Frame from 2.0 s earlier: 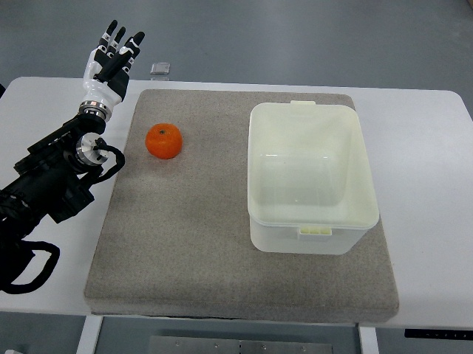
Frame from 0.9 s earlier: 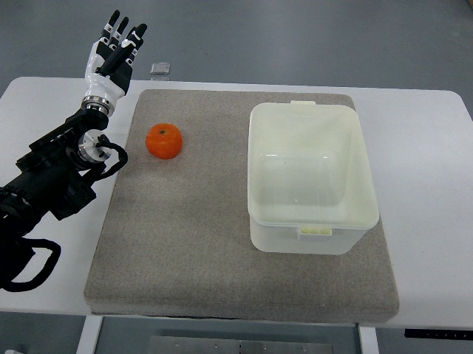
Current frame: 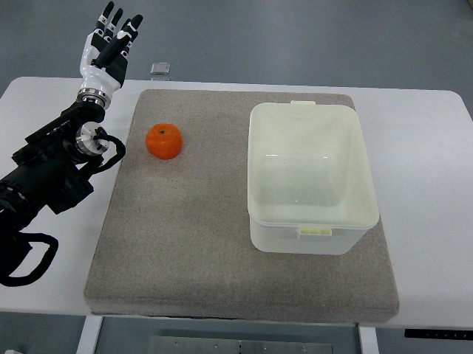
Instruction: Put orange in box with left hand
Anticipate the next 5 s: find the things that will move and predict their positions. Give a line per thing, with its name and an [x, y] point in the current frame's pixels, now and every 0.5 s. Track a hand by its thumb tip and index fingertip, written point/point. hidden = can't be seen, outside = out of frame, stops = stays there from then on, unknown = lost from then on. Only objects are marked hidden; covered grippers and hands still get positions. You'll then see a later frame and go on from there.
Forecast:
orange: [164, 141] [164, 141] [164, 141] [164, 141] [164, 141] [164, 141] [163, 142] [160, 144] [159, 143] [162, 140] [179, 117]
left robot hand: [140, 17]/[112, 3] [158, 29]/[129, 1] [156, 79]/[162, 34] [139, 131]/[176, 89] [140, 144]/[185, 110] [148, 157]/[194, 127] [147, 163]/[193, 135] [142, 166]/[186, 140] [145, 163]/[182, 141] [151, 158]/[182, 139] [169, 137]/[200, 116]

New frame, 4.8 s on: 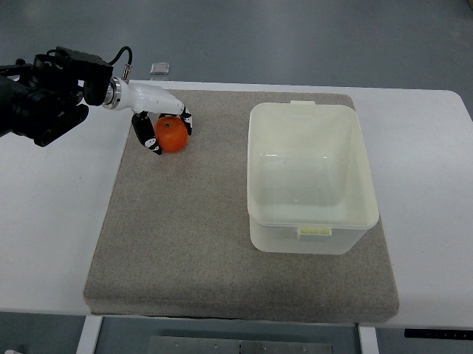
orange: [170, 134] [189, 96] [239, 94] [259, 118] [280, 141] [300, 165] [322, 206] [336, 232] stops
left robot hand: [160, 153]/[190, 134] [181, 117]/[212, 95] [226, 117]/[265, 94] [245, 139]/[290, 118] [263, 162]/[315, 142] [281, 184]/[339, 166] [267, 163]/[333, 134] [226, 98]/[285, 55] [186, 84]/[218, 27] [163, 73]/[176, 16] [152, 63]/[148, 15]

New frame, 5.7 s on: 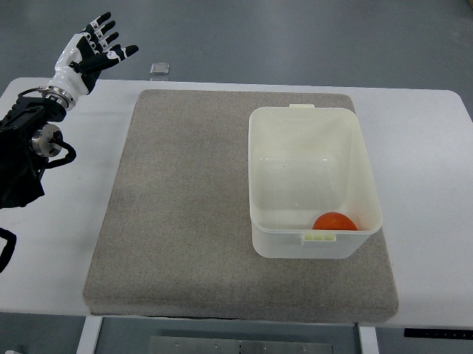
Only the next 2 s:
left robot hand: [136, 49]/[109, 14] [128, 44]/[98, 21] [128, 34]/[99, 21] [128, 28]/[101, 18] [130, 27]/[103, 18]

